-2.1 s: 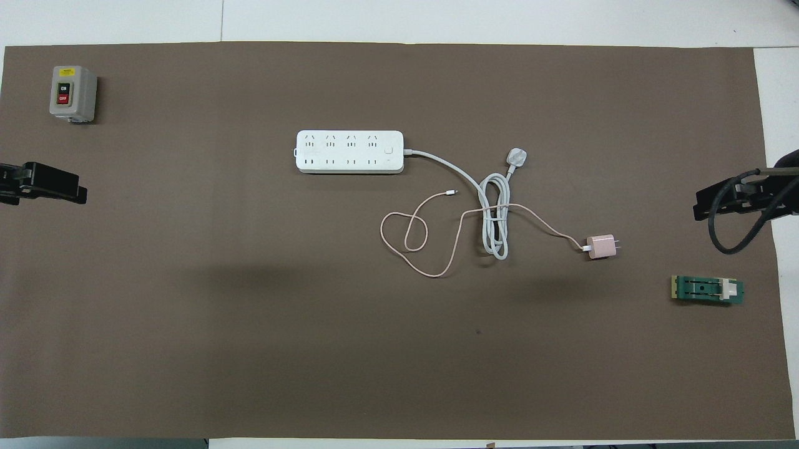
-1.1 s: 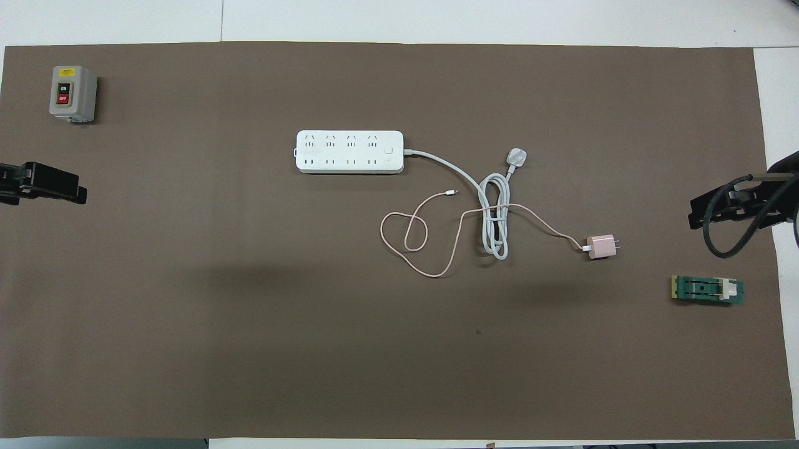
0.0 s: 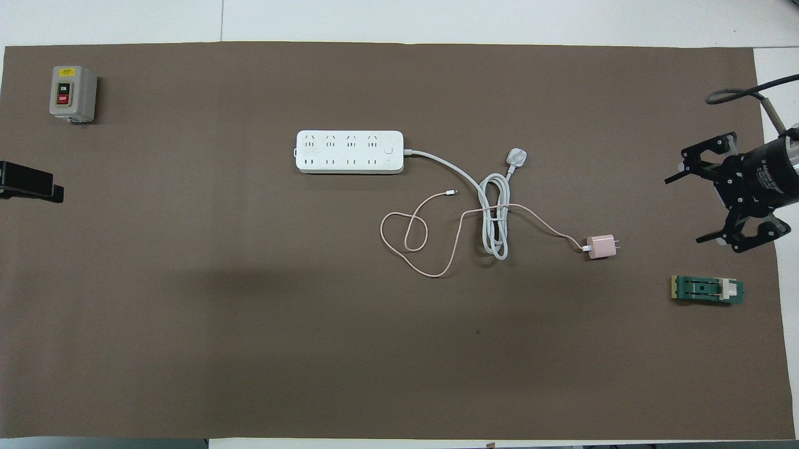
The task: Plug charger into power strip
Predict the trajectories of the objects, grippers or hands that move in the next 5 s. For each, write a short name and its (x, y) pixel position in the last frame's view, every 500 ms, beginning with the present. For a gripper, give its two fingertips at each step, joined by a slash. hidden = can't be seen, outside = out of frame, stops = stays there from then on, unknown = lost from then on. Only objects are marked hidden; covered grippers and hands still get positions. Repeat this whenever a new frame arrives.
pink charger: (602, 247) (602, 247) (602, 247) (602, 247) (602, 247) (602, 247) (602, 248) (602, 251) (589, 231) (546, 193) (486, 167)
robot's left gripper: (54, 195)/outside (147, 179)/(100, 185) (240, 176)/(228, 193) (306, 179)/(309, 195) (329, 179)/(337, 196) (335, 180)/(342, 194) (336, 180)/(343, 194) (340, 181)/(345, 194) (339, 180)/(345, 194) stops
robot's right gripper: (701, 237)/(671, 183) (660, 238)/(649, 187) (634, 257)/(623, 209) (628, 266)/(619, 219) (617, 271)/(607, 227) (612, 274)/(601, 231) (614, 271)/(603, 230) (606, 260)/(600, 239) (605, 243)/(599, 220) (547, 202)/(541, 177) (489, 180)/(486, 153)

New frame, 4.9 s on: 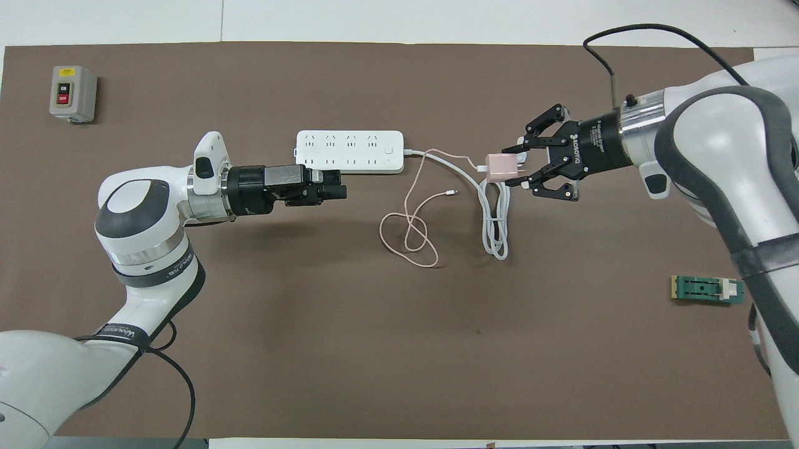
pink charger: (502, 167) (437, 168) (380, 181) (367, 183) (359, 188) (358, 188) (358, 188) (358, 188) (353, 187) (317, 173) (250, 162)
robot's left gripper: (338, 175)/(343, 189) (337, 173)/(343, 187) (347, 177)/(352, 191) (348, 177)/(352, 190) (354, 178)/(357, 191) (346, 174)/(350, 187) (347, 174)/(350, 186) (354, 179)/(355, 183) (353, 178)/(354, 183) (320, 170)/(321, 174) (264, 144)/(263, 152)
robot's right gripper: (506, 181)/(503, 154) (441, 182)/(441, 155) (382, 196)/(383, 169) (373, 198)/(376, 171) (364, 203)/(366, 176) (364, 203)/(367, 176) (364, 203)/(367, 176) (364, 203)/(367, 176) (365, 206)/(368, 173) (375, 211)/(380, 157) (458, 204)/(445, 150)

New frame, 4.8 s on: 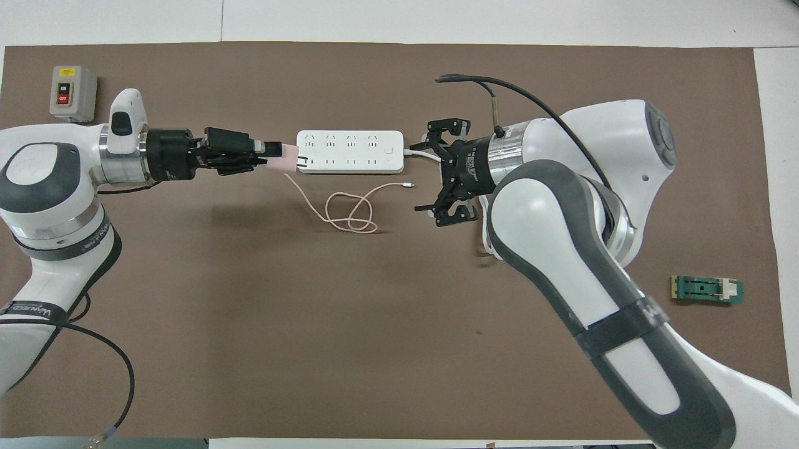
pink charger: (282, 157) (198, 171) (114, 185) (124, 169) (139, 157) (161, 167) (163, 168) (170, 157) (215, 155) (258, 143) (277, 141)
robot's left gripper: (279, 148)/(279, 154) (230, 147)/(225, 155) (115, 174)/(105, 180) (100, 169)/(87, 174) (141, 146)/(126, 153) (171, 153)/(155, 160) (169, 163)/(151, 171) (165, 142)/(154, 158) (211, 149)/(203, 165) (256, 134)/(251, 150) (271, 133)/(269, 148)
robot's right gripper: (419, 205)/(415, 150) (539, 200)/(518, 147) (651, 208)/(603, 169) (721, 215)/(660, 195) (722, 219)/(658, 202) (726, 217)/(663, 199) (745, 215)/(680, 201) (737, 208)/(673, 200) (749, 208)/(686, 200) (752, 207)/(689, 201) (761, 205)/(697, 198)

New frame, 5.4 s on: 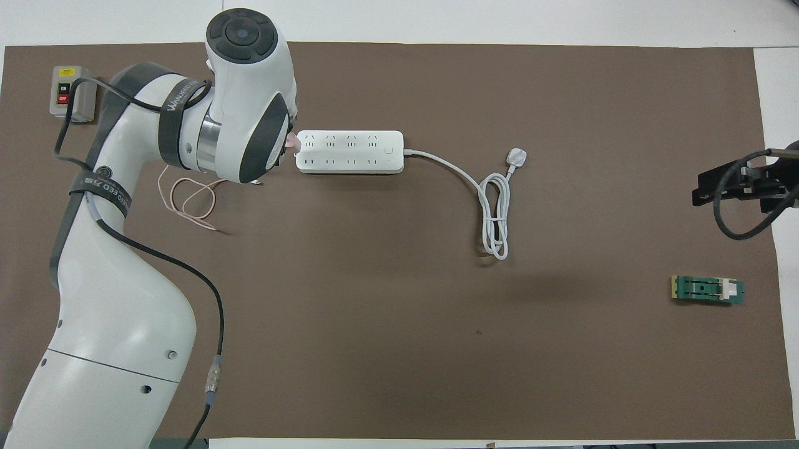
pink charger: (287, 142) (298, 158) (303, 159) stops
robot's left gripper: (281, 134)/(279, 149) (291, 152)/(290, 166) (294, 152)/(293, 166) stops

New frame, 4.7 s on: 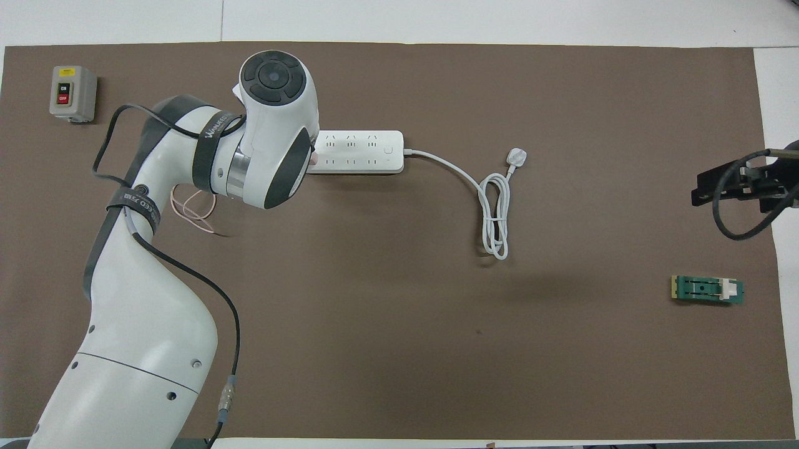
robot's left gripper: (299, 147)/(298, 162) (300, 150)/(299, 165) (300, 151)/(299, 165) (301, 151)/(300, 166) (301, 151)/(300, 166) (304, 145)/(300, 178) (258, 109)/(246, 158) (182, 99)/(146, 144) (105, 131)/(47, 155) (13, 201)/outside (38, 209)/outside

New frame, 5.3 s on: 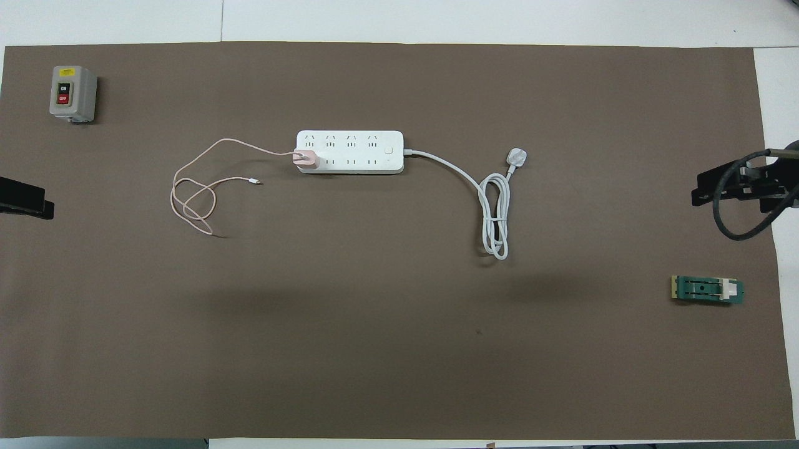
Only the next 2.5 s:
robot's left gripper: (44, 211)/outside (59, 209)/outside (64, 209)/outside (77, 193)/(9, 195) (92, 208)/(26, 209) (90, 215)/(23, 216)

